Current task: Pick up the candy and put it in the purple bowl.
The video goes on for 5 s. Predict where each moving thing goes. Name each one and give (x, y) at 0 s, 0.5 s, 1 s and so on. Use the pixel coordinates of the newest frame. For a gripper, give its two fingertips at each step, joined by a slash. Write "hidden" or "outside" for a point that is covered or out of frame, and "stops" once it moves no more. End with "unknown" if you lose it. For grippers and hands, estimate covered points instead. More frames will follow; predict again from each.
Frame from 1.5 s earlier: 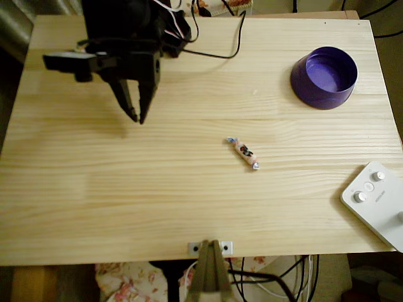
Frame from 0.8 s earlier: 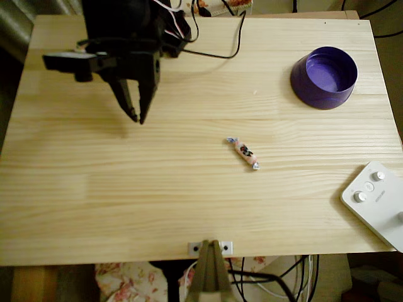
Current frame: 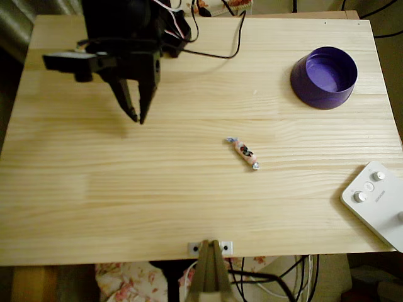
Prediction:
gripper: (142, 123)/(140, 123) (142, 123)/(140, 123) (142, 123)/(140, 123) (142, 123)/(140, 123) (142, 123)/(140, 123) (146, 123)/(145, 123) (149, 123)/(147, 123) (149, 122)/(148, 122) (195, 107)/(194, 107) (233, 127)/(221, 136) (252, 137)/(242, 147)

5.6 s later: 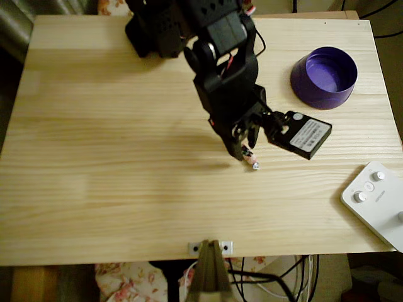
pink wrapped candy: (244, 153) (246, 152) (243, 143) (238, 105) (268, 53) (300, 53) (333, 52) (334, 56) (328, 76) (327, 80) (327, 80)
gripper: (252, 150)/(243, 159) (249, 149)/(243, 155) (249, 146)/(243, 151) (237, 105)/(229, 111) (269, 46)/(266, 53) (331, 50)/(331, 58) (338, 56)/(337, 64) (339, 52)/(338, 59) (338, 57)/(336, 68) (333, 60)/(333, 61) (245, 106)/(245, 106)

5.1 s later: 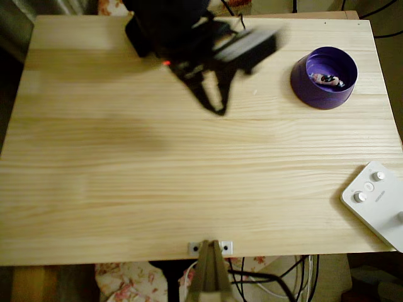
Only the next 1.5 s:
gripper: (223, 116)/(222, 117) (161, 121)/(160, 121) (151, 119)/(150, 118) (152, 119)/(152, 119)

